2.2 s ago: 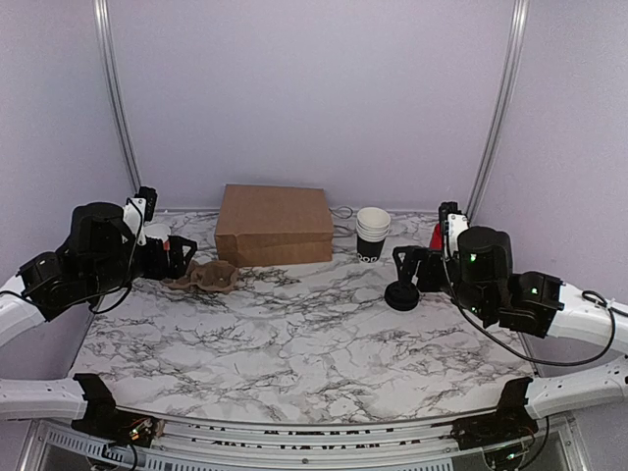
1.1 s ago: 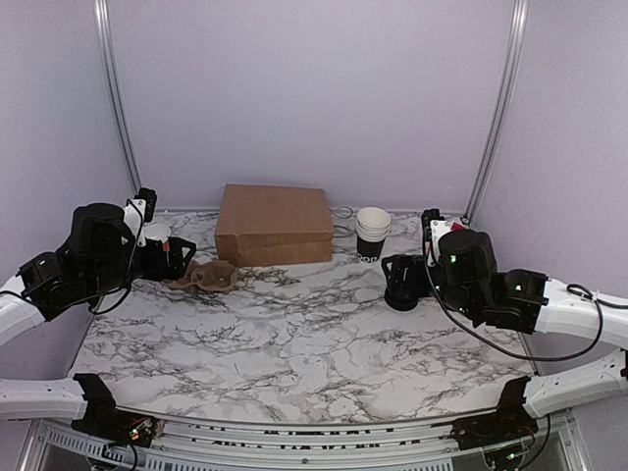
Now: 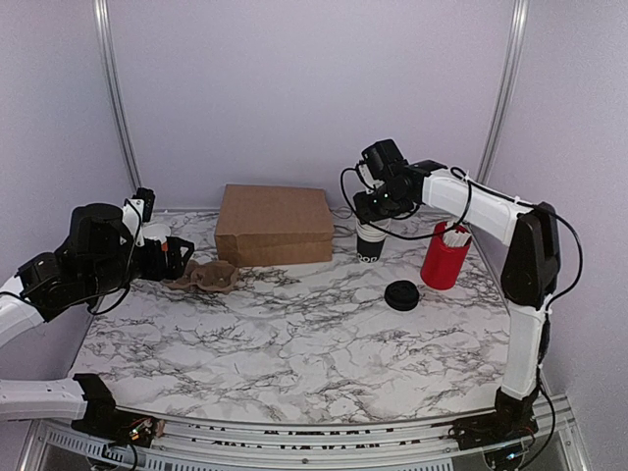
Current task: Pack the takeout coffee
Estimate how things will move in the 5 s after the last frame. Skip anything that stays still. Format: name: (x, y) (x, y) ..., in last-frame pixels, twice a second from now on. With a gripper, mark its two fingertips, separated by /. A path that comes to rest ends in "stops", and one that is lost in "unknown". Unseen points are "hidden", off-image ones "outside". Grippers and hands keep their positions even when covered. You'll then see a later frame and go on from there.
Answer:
stack of black paper cups: (372, 236) (372, 236) (373, 237) (375, 238) (375, 230) (347, 260) (307, 296) (291, 307) stops
single black paper cup: (372, 231) (372, 231) (374, 231) (376, 232) (377, 224) (349, 254) (310, 289) (294, 301) stops
robot's left gripper: (155, 245)/(192, 247) (155, 246)/(192, 248) (155, 246)/(192, 248) (154, 246)/(192, 248) (154, 247)/(192, 249) (193, 271)/(226, 267) (247, 300)/(278, 290) (251, 293)/(280, 280) (251, 295)/(280, 280) (243, 300)/(271, 286) (245, 305)/(274, 292)
robot's right gripper: (360, 215)/(376, 211) (358, 220)/(369, 216) (359, 224)/(367, 221) (366, 222)/(366, 222) (365, 212)/(365, 212) (347, 234)/(347, 234) (289, 284)/(289, 284) (285, 291)/(285, 291) (283, 290)/(283, 290) (282, 287)/(282, 287) (278, 288)/(278, 288)

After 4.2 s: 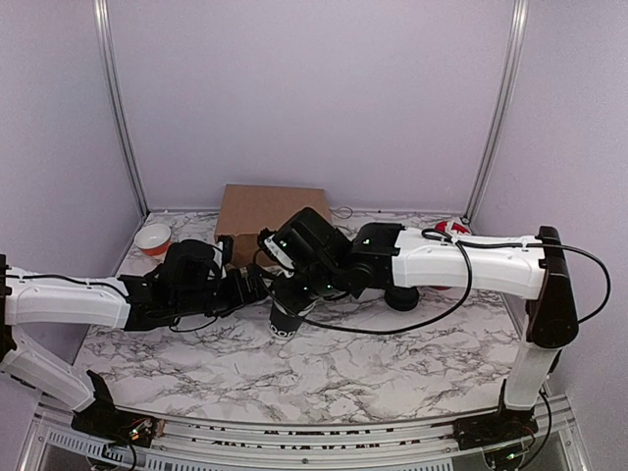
stack of black paper cups: (289, 311) (289, 309) (289, 306) (289, 304) (289, 305) (291, 300) stops
single black paper cup: (292, 304) (292, 302) (292, 300) (291, 297) (291, 298) (292, 293) (292, 285) (326, 259) (348, 289) (358, 326) (359, 326)
robot's left gripper: (250, 296)/(278, 281) (243, 300)/(271, 286) (246, 307)/(274, 293) (238, 296)/(266, 280) (245, 305)/(273, 291) (247, 314)/(276, 300) (247, 310)/(277, 296) (238, 288)/(269, 273) (181, 255)/(214, 243) (152, 230)/(189, 225) (131, 229)/(170, 227)
robot's right gripper: (282, 290)/(282, 290) (279, 286)/(279, 286) (277, 288)/(277, 288) (278, 288)/(278, 288) (276, 289)/(276, 289) (277, 291)/(277, 291) (276, 268)/(276, 268) (311, 237)/(311, 237) (350, 300)/(350, 300) (333, 326)/(341, 322) (320, 315)/(339, 306)

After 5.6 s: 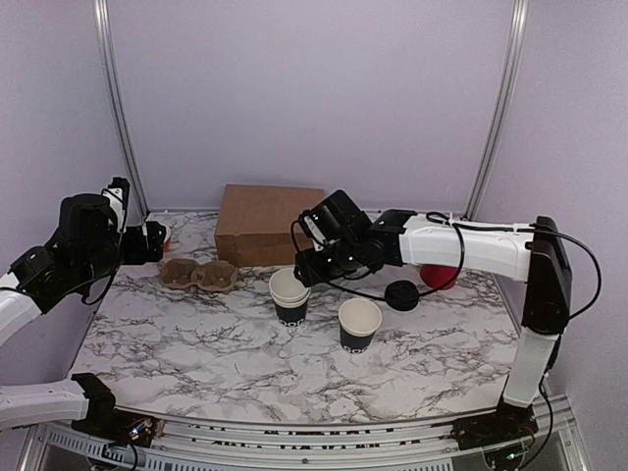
stack of black paper cups: (290, 297) (291, 297) (314, 283) (370, 224) (374, 233) stops
robot's left gripper: (124, 232)/(164, 230) (125, 234)/(165, 232) (125, 234)/(165, 232) (125, 234)/(165, 232) (125, 234)/(165, 232) (126, 234)/(165, 232) (137, 238)/(174, 235) (155, 251)/(192, 251) stops
robot's right gripper: (297, 274)/(318, 268) (299, 283)/(308, 280) (328, 265)/(329, 265) (396, 206)/(397, 206) (385, 222)/(391, 222) (387, 205)/(405, 206) (382, 209)/(414, 207) (377, 267)/(416, 262) (391, 293)/(430, 289) (394, 303)/(431, 298) (387, 293)/(418, 289)

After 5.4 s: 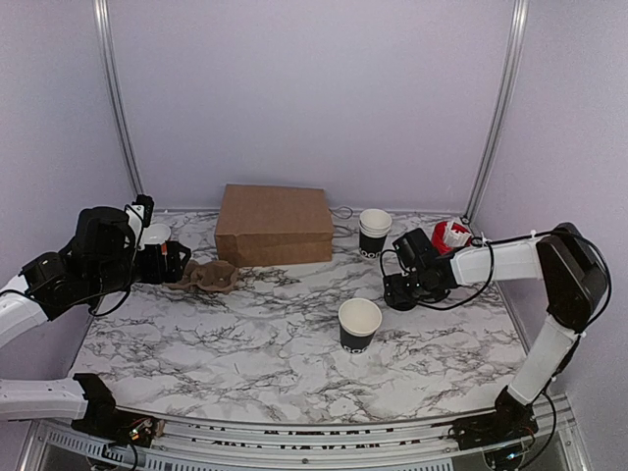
black cup lid: (401, 293) (401, 293) (403, 286) (398, 281) (348, 256) (290, 266) (268, 267) (265, 265) (264, 267) (266, 269) (273, 277)
black cup lid: (401, 297) (401, 296) (403, 289) (397, 283) (347, 258) (288, 267) (266, 269) (263, 268) (262, 269) (264, 271) (271, 279)
robot's left gripper: (152, 253)/(189, 253) (152, 253)/(189, 253) (152, 253)/(189, 253) (152, 253)/(190, 253) (194, 272)/(226, 267) (225, 276)/(257, 270) (224, 288)/(256, 283) (225, 288)/(256, 282) (225, 286)/(256, 280) (224, 286)/(257, 280) (224, 285)/(256, 274)
robot's right gripper: (389, 293)/(418, 289) (389, 290)/(416, 287) (392, 286)/(416, 284) (390, 273)/(414, 272) (342, 247)/(367, 245) (268, 271)/(292, 270) (257, 258)/(279, 262) (256, 256)/(278, 261) (256, 259)/(277, 265) (257, 261)/(277, 267) (264, 272)/(284, 278)

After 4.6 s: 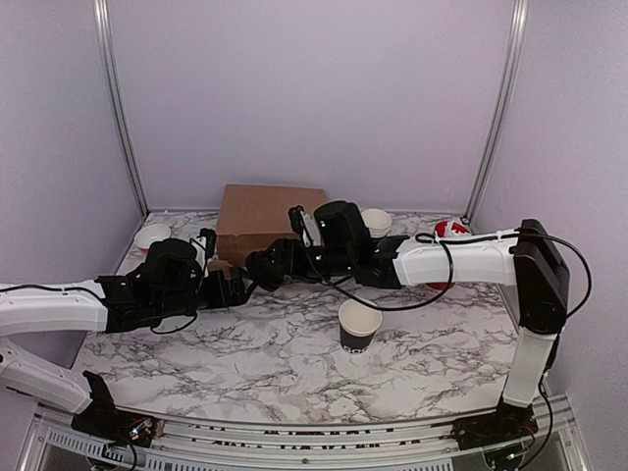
black cup lid: (266, 269) (274, 279) (262, 259) (260, 257) (262, 252) (262, 251) (266, 264) (283, 269) (333, 278) (356, 308) (359, 315)
black cup lid: (264, 272) (272, 281) (260, 262) (258, 260) (260, 255) (260, 254) (259, 291) (256, 319) stops
robot's left gripper: (224, 286)/(256, 280) (226, 285)/(257, 274) (233, 283)/(261, 269) (233, 281)/(261, 268) (233, 283)/(263, 271) (231, 283)/(261, 270) (222, 279)/(251, 263) (218, 279)/(246, 263) (225, 281)/(254, 269) (255, 292)/(287, 284) (260, 295)/(292, 287)
robot's right gripper: (257, 262)/(278, 268) (264, 271)/(285, 277) (254, 251)/(275, 258) (254, 248)/(274, 255) (255, 243)/(276, 250) (254, 244)/(275, 251) (258, 256)/(279, 263) (268, 263)/(290, 267) (326, 277)/(353, 272) (345, 308)/(373, 297) (350, 314)/(378, 303)

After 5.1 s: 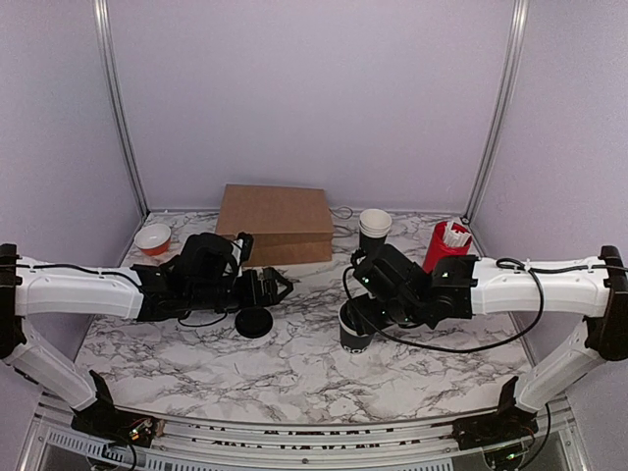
robot's left gripper: (260, 295)/(292, 288) (261, 296)/(294, 288) (264, 299)/(297, 293) (277, 303)/(310, 298) (292, 306)/(326, 302) (311, 314)/(340, 313) (313, 307)/(341, 306) (313, 310)/(340, 309) stops
robot's right gripper: (350, 314)/(378, 303) (346, 310)/(374, 300) (345, 315)/(373, 305) (343, 316)/(371, 307) (344, 318)/(373, 309) (343, 317)/(372, 308) (343, 317)/(372, 308) (344, 317)/(372, 308) (343, 318)/(374, 309) (342, 325)/(374, 315) (347, 323)/(375, 315)

